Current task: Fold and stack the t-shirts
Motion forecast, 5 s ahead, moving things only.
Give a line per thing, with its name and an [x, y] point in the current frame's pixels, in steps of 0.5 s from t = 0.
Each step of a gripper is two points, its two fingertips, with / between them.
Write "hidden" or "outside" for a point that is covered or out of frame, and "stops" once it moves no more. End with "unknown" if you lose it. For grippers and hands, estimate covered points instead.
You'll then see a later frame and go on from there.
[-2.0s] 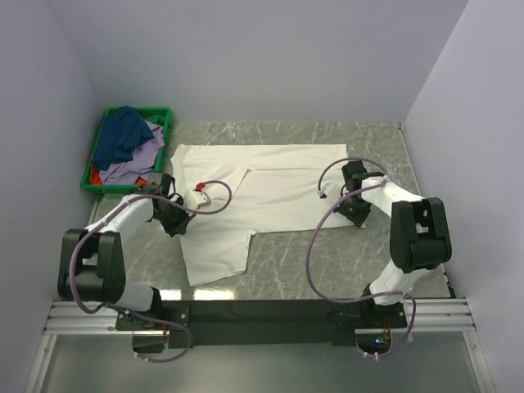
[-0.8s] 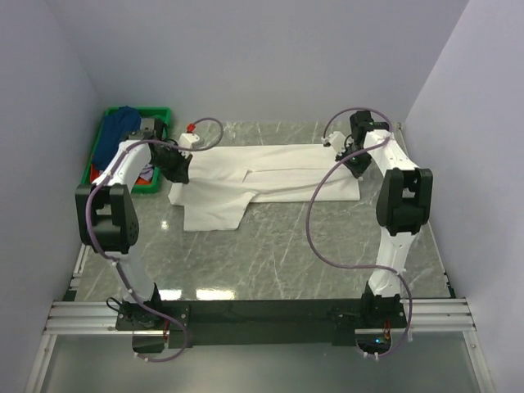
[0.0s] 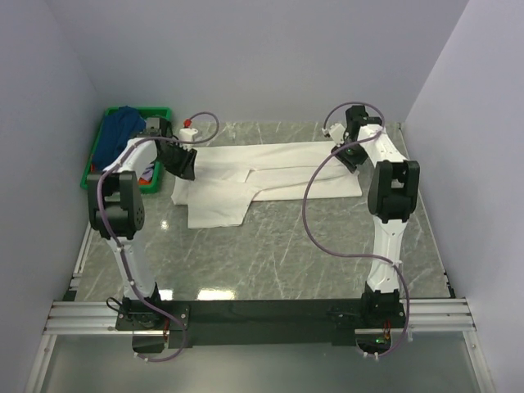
white t-shirt with red Coca-Cola print: [258, 179] [258, 179] [260, 180] [265, 188] [266, 190] [267, 189] [271, 188] [274, 198] stops
robot's left gripper: [188, 175]/[195, 178] [196, 185]/[200, 187] [197, 209]/[200, 210] [190, 231]/[194, 233] [191, 214]/[198, 222] [193, 186]/[202, 191] [193, 199]/[200, 203] [186, 213]/[195, 219] [216, 227]/[220, 239] [231, 244]/[234, 256] [232, 241]/[232, 241]
robot's right gripper: [352, 172]/[360, 164] [351, 179]/[351, 179] [350, 191]/[350, 191] [356, 213]/[356, 213] [351, 198]/[355, 195] [351, 200]/[354, 198] [355, 193]/[357, 191] [351, 195]/[357, 191] [339, 192]/[344, 189] [349, 193]/[354, 190] [353, 194]/[357, 192]

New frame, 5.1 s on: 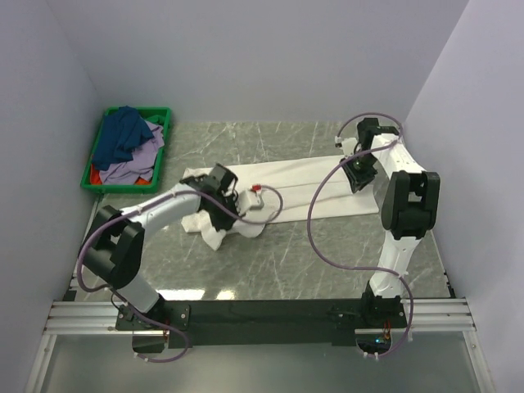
robot's left gripper: [230, 229]/[230, 229] [221, 177]/[221, 177] [221, 161]/[221, 161] [232, 177]/[232, 177] [225, 193]/[231, 201] [222, 194]/[227, 198] [216, 192]/[224, 197] [212, 189]/[216, 191] [213, 210]/[214, 210] [217, 155]/[219, 155] [225, 160]/[227, 160]
robot's right gripper: [354, 192]/[358, 190] [353, 192]/[357, 190] [354, 187]/[358, 185] [354, 188]/[358, 186] [353, 189]/[357, 187] [344, 187]/[346, 186] [340, 194]/[342, 193] [345, 194]/[346, 193] [349, 191]/[350, 191] [327, 234]/[328, 234] [327, 202]/[327, 202]

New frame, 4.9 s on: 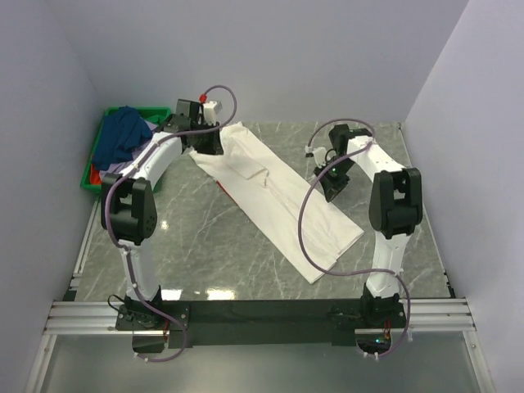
white t-shirt with red Coca-Cola print: [277, 201] [281, 204] [275, 216] [262, 202] [251, 201] [251, 201] [251, 201] [251, 201] [251, 201] [251, 196] [252, 187]
robot's left gripper: [221, 153]/[224, 154] [232, 188]/[233, 188] [232, 189]/[233, 189] [229, 168]/[231, 168] [222, 166]/[228, 167] [196, 182]/[203, 191] [216, 267]/[213, 282] [220, 269]/[217, 280] [221, 271]/[221, 272] [224, 268]/[224, 268] [225, 235]/[225, 236]
robot's right gripper: [327, 201]/[328, 201] [327, 213]/[327, 213] [312, 237]/[312, 237] [295, 225]/[295, 225] [284, 232]/[285, 232] [291, 233]/[297, 224] [297, 279]/[295, 266] [289, 277]/[287, 267] [282, 272]/[282, 271] [289, 272]/[289, 272] [290, 234]/[290, 234]

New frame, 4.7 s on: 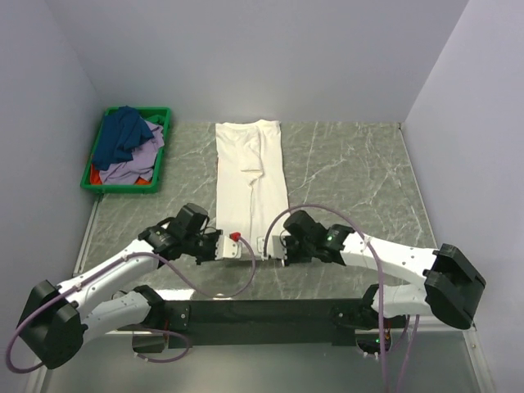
white t-shirt with red Coca-Cola print: [251, 192] [253, 183] [253, 175] [253, 172] [253, 172] [253, 172] [253, 172] [253, 173] [252, 195] [251, 217] [252, 210]
robot's left gripper: [225, 254]/[225, 255] [224, 214]/[224, 214] [226, 185]/[226, 186] [226, 174]/[226, 177] [210, 170]/[213, 180] [221, 209]/[223, 220] [223, 214]/[224, 223] [223, 221]/[223, 221] [224, 241]/[224, 241] [215, 260]/[215, 260] [214, 199]/[214, 199]
robot's right gripper: [290, 253]/[290, 253] [288, 217]/[288, 217] [285, 184]/[285, 184] [283, 178]/[283, 175] [293, 167]/[294, 157] [293, 212]/[294, 202] [291, 223]/[291, 214] [292, 218]/[292, 218] [298, 239]/[298, 239] [302, 250]/[302, 250] [296, 197]/[296, 197]

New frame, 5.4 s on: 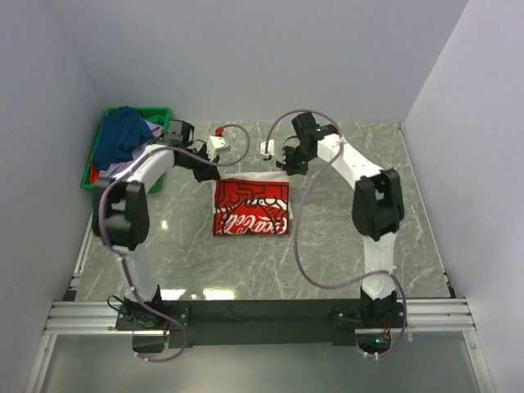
white t-shirt with red Coca-Cola print: [252, 205] [253, 209] [257, 228] [259, 236] [259, 236] [257, 245] [256, 250] [255, 251] [255, 251] [253, 248] [250, 237]
robot's left gripper: [220, 178]/[220, 178] [222, 195]/[222, 195] [219, 209]/[221, 214] [242, 196]/[245, 205] [249, 206]/[252, 214] [248, 219]/[248, 228] [251, 213]/[251, 224] [249, 220]/[249, 226] [245, 219]/[245, 219] [243, 217]/[243, 217] [245, 205]/[246, 207]
robot's right gripper: [288, 174]/[288, 174] [288, 186]/[288, 186] [294, 195]/[295, 190] [279, 188]/[280, 187] [274, 199]/[275, 198] [283, 224]/[284, 224] [271, 202]/[272, 202] [267, 216]/[268, 216] [268, 219]/[269, 219] [270, 217]/[271, 217] [293, 182]/[297, 181]

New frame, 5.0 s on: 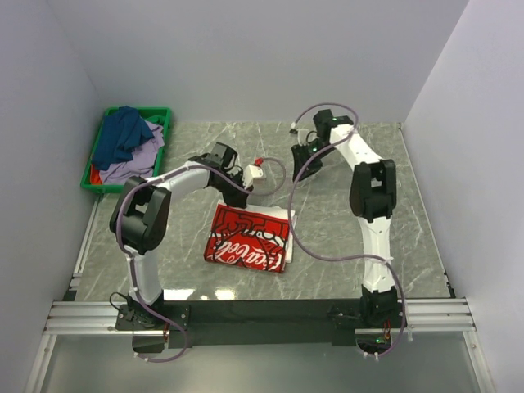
white t-shirt with red Coca-Cola print: [250, 237] [250, 235] [250, 233] [248, 227] [250, 225] [259, 216] stops
robot's left gripper: [245, 205]/[246, 207] [233, 193]/[237, 196] [237, 204]/[239, 202] [225, 190]/[228, 189] [223, 216]/[225, 214] [227, 205]/[229, 203] [248, 206]/[250, 204] [240, 206]/[242, 204] [240, 229]/[242, 227] [245, 233]/[248, 233] [235, 241]/[237, 239]
robot's right gripper: [293, 182]/[297, 181] [271, 201]/[275, 202] [280, 193]/[283, 194] [279, 184]/[284, 186] [268, 219]/[272, 221] [279, 190]/[283, 191] [257, 204]/[260, 205] [272, 205]/[275, 207] [271, 232]/[273, 234] [267, 238]/[269, 238] [280, 240]/[282, 241]

